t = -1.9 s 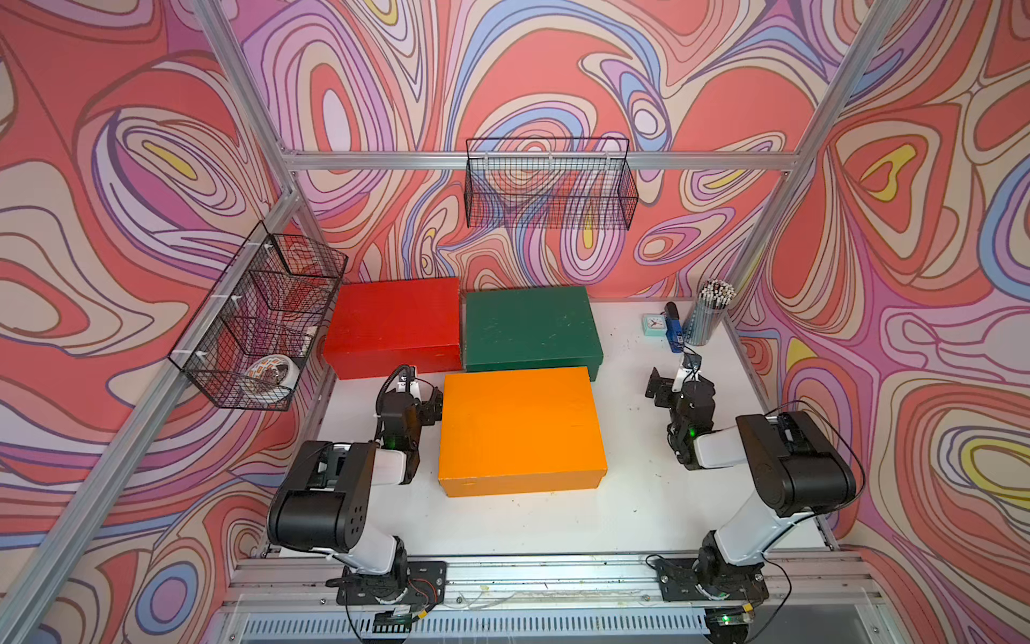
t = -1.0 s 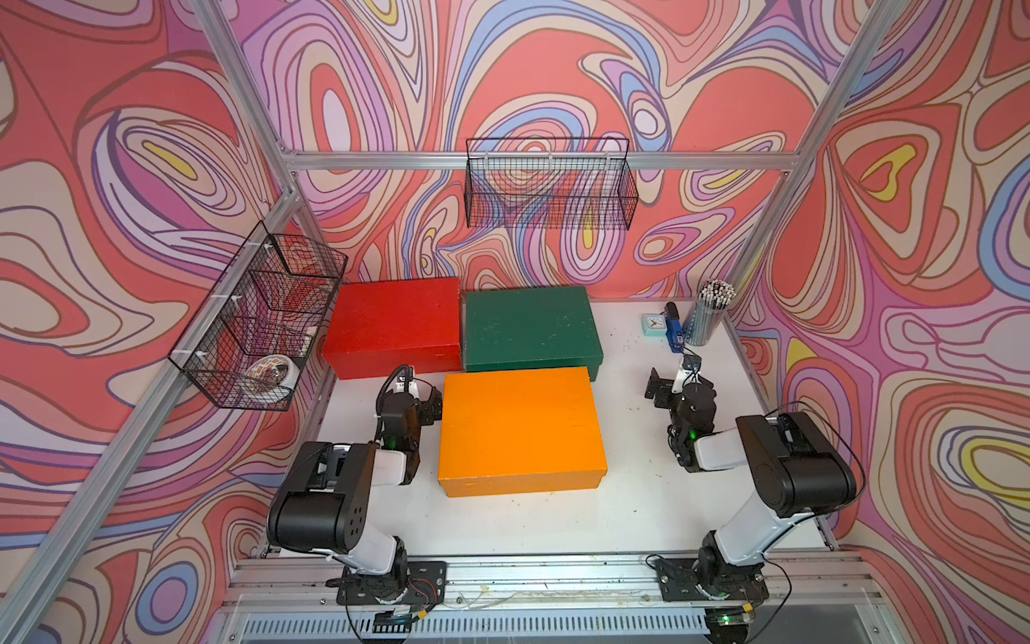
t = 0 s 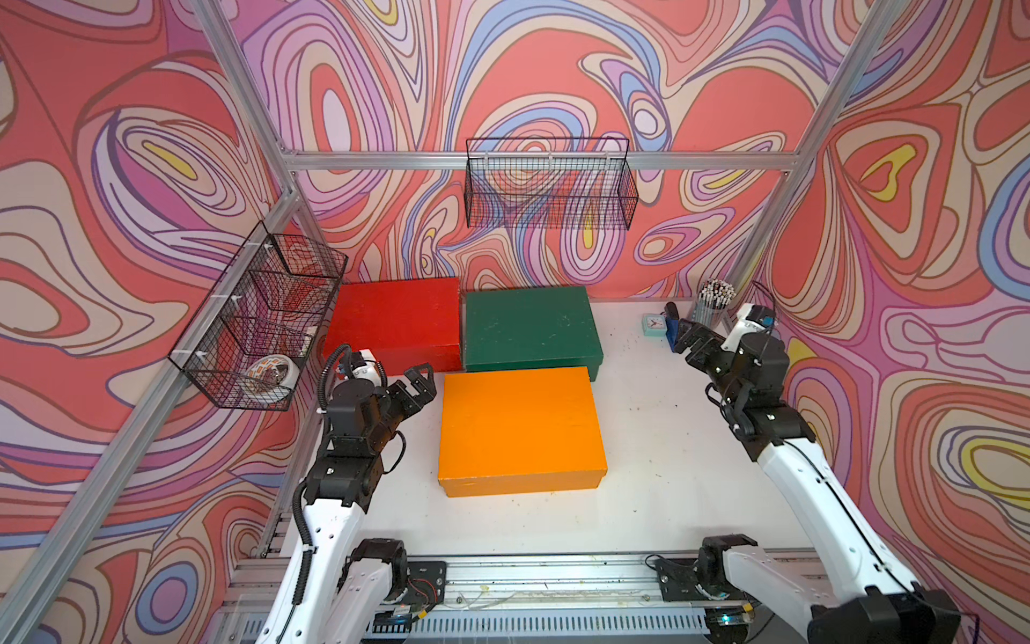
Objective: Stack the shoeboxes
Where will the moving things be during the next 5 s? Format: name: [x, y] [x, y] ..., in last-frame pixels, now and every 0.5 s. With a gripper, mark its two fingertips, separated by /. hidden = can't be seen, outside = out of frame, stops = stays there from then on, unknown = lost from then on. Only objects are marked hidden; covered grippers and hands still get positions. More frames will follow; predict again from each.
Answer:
orange shoebox: [521, 431] [521, 431] [521, 431] [521, 431] [521, 431] [528, 440] [534, 465] stops
green shoebox: [531, 335] [531, 335] [531, 335] [531, 335] [532, 335] [540, 344] [541, 361] stops
robot's left gripper: [397, 387]/[430, 366] [442, 381]/[468, 360] [467, 352]/[497, 338] [462, 357]/[493, 346] [472, 360]/[501, 349] [482, 365]/[509, 355] [477, 393]/[508, 381] [461, 377]/[498, 365] [420, 414]/[458, 390] [411, 466]/[448, 447] [436, 481]/[468, 464]
robot's right gripper: [681, 322]/[716, 341] [632, 346]/[662, 363] [621, 333]/[648, 348] [608, 334]/[632, 347] [591, 333]/[612, 346] [591, 344]/[610, 355] [592, 367]/[613, 379] [597, 363]/[628, 379] [654, 355]/[690, 381] [623, 413]/[650, 429] [595, 423]/[621, 436]

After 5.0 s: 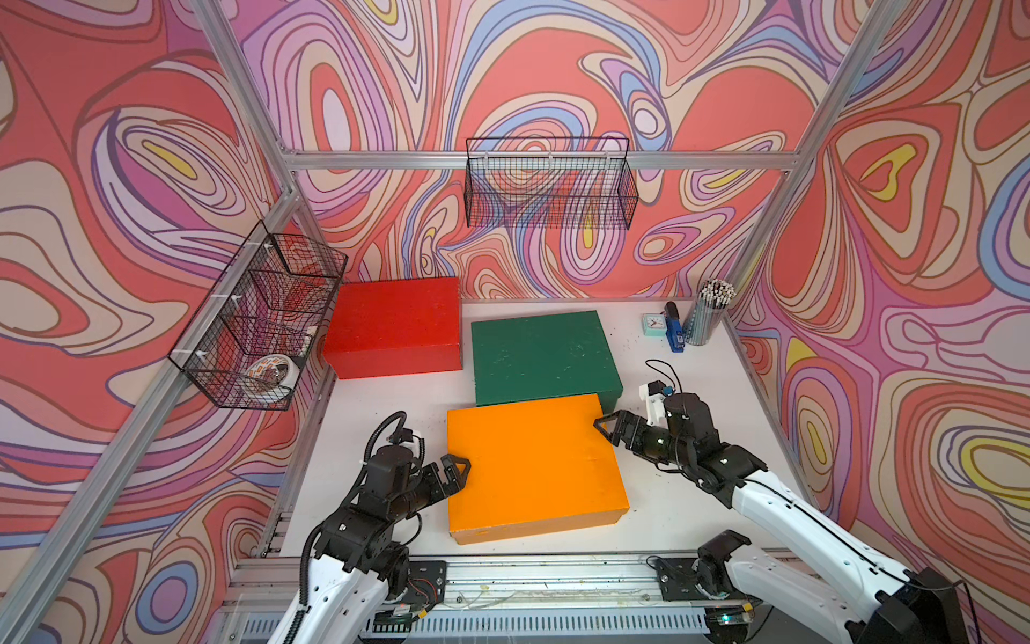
orange shoebox: [534, 467] [534, 467] [532, 463] [527, 465] [519, 464] [511, 436] [514, 398] [533, 359] [538, 348] [531, 343] [529, 342]
robot's left gripper: [436, 481]/[468, 464] [452, 478]/[480, 463] [454, 476]/[481, 459] [451, 478]/[478, 460] [442, 480]/[471, 460] [430, 452]/[462, 432] [434, 417]/[471, 396] [457, 373]/[495, 354] [463, 349]/[501, 334] [460, 351]/[492, 334] [457, 345]/[489, 328]
robot's right gripper: [595, 423]/[621, 436] [590, 428]/[616, 441] [571, 435]/[599, 445] [567, 436]/[595, 446] [561, 434]/[588, 443] [556, 408]/[585, 416] [552, 361]/[584, 366] [569, 320]/[597, 329] [569, 312]/[595, 321] [565, 304]/[590, 314] [563, 304]/[594, 316]

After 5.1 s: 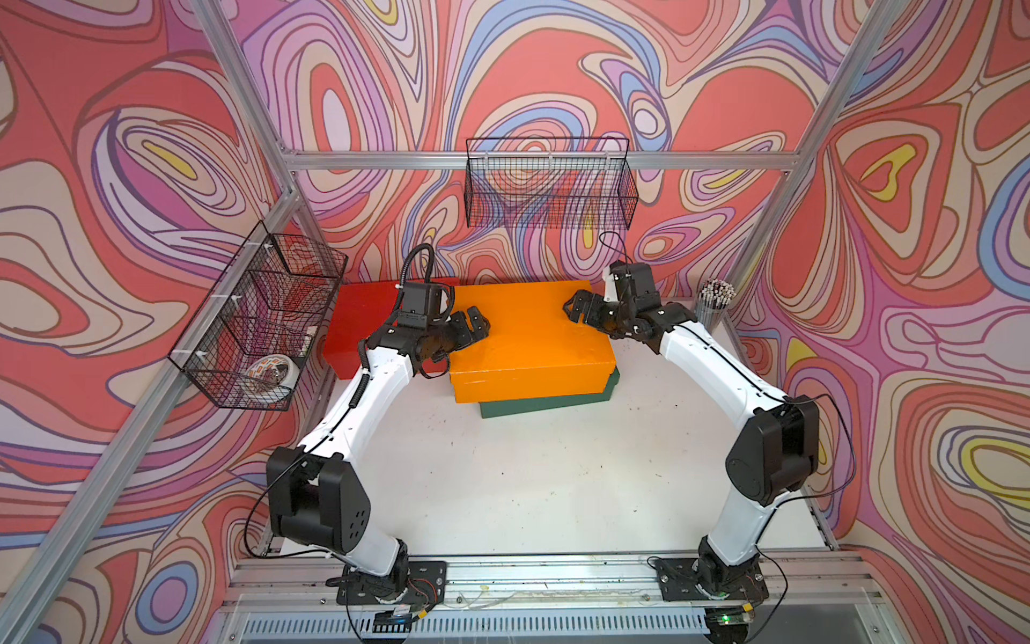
robot's left gripper: [456, 342]/[489, 324] [428, 342]/[466, 326] [423, 396]/[458, 386] [440, 416]/[472, 406] [443, 414]/[476, 402] [447, 403]/[480, 390] [448, 398]/[481, 385] [449, 395]/[482, 383] [430, 373]/[466, 364] [425, 342]/[462, 329] [438, 336]/[473, 321]
robot's right gripper: [564, 307]/[596, 319] [589, 296]/[622, 309] [617, 348]/[648, 359] [603, 371]/[633, 383] [594, 373]/[624, 385] [594, 363]/[625, 375] [590, 357]/[621, 369] [591, 357]/[622, 369] [628, 361]/[664, 376] [632, 325]/[663, 339] [635, 353]/[669, 367]

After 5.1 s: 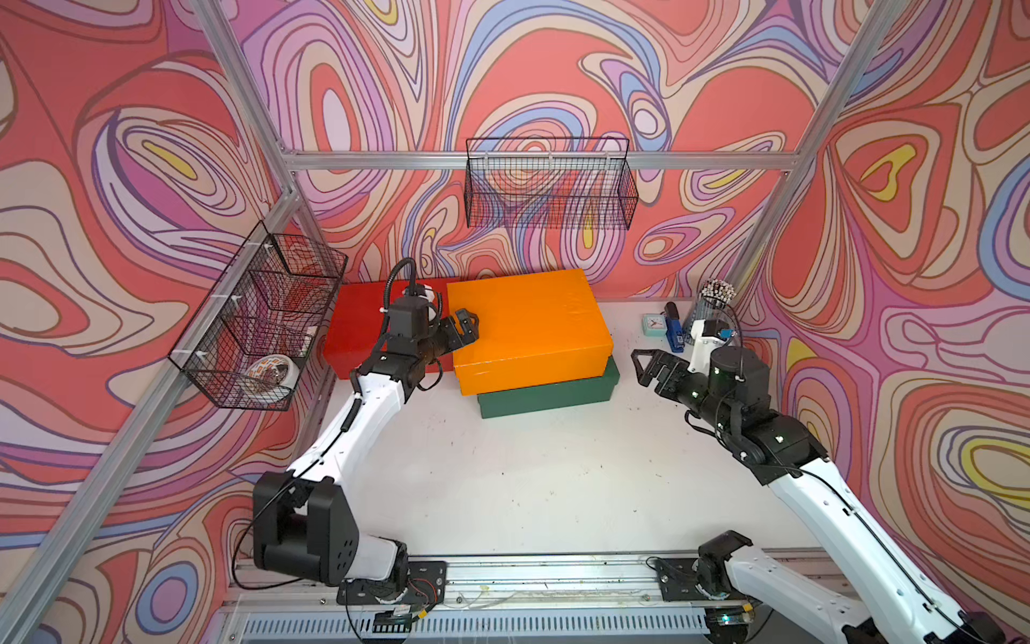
robot's left gripper: [443, 333]/[477, 319] [466, 327]/[495, 312] [472, 326]/[500, 310] [465, 326]/[494, 311] [415, 351]/[440, 329] [428, 348]/[449, 323] [431, 364]/[448, 338] [418, 369]/[433, 343] [399, 380]/[414, 352] [393, 290]/[413, 263] [401, 268]/[427, 248]

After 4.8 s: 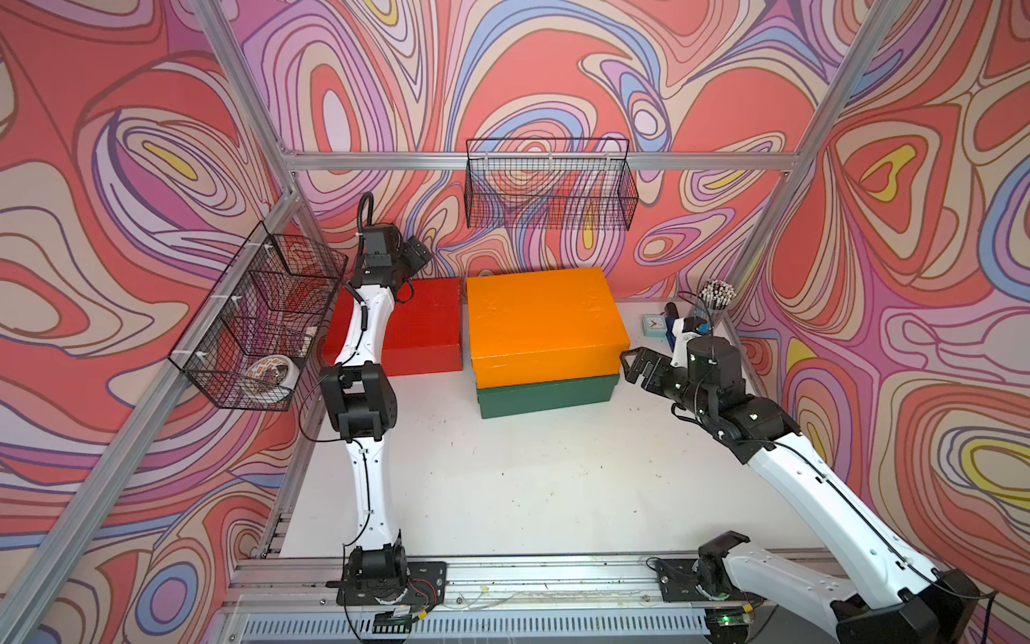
red shoebox: [394, 327] [394, 327] [394, 327] [394, 331] [391, 351] [391, 361] [391, 361] [388, 365] [385, 380] [384, 391] [383, 395]
robot's left gripper: [402, 269]/[425, 246] [406, 268]/[438, 257] [402, 280]/[435, 274] [393, 302]/[427, 298] [391, 347]/[425, 339] [395, 349]/[430, 338] [407, 303]/[439, 294] [399, 319]/[432, 313] [404, 338]/[438, 333] [402, 364]/[437, 355] [407, 392]/[442, 380]
robot's right gripper: [622, 354]/[658, 368] [616, 357]/[652, 370] [612, 358]/[647, 371] [608, 361]/[643, 373] [605, 362]/[640, 374] [605, 362]/[640, 374] [605, 362]/[641, 374] [606, 362]/[641, 374] [606, 363]/[641, 374] [605, 363]/[639, 374] [571, 381]/[605, 387]

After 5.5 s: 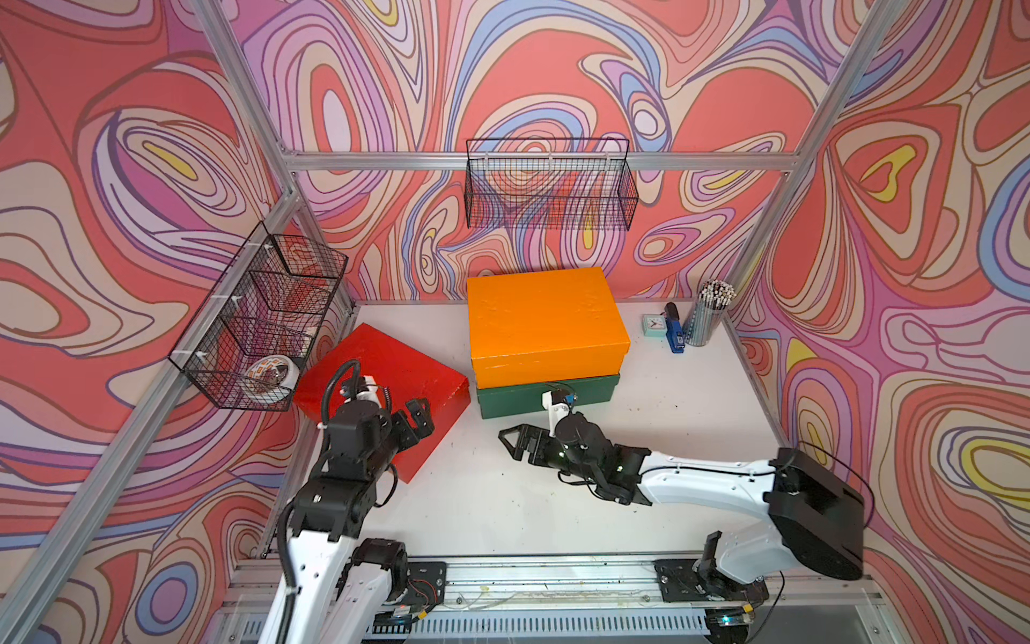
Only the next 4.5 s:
red shoebox: [381, 399] [381, 399] [381, 399] [381, 399] [381, 400] [384, 407] [392, 424] [408, 439] [431, 447] [446, 451]
robot's left gripper: [386, 420]/[426, 401] [351, 430]/[400, 414] [354, 436]/[404, 422] [348, 440]/[399, 425] [348, 440]/[398, 425] [346, 440]/[397, 425] [343, 441]/[394, 424] [342, 441]/[393, 424] [343, 441]/[394, 423] [370, 424]/[413, 403]
robot's right gripper: [501, 433]/[529, 439] [435, 433]/[454, 443] [420, 426]/[435, 438] [414, 423]/[428, 434] [417, 427]/[424, 434] [429, 438]/[436, 444] [432, 455]/[438, 461] [451, 472]/[458, 478] [484, 481]/[491, 486] [520, 476]/[533, 484]

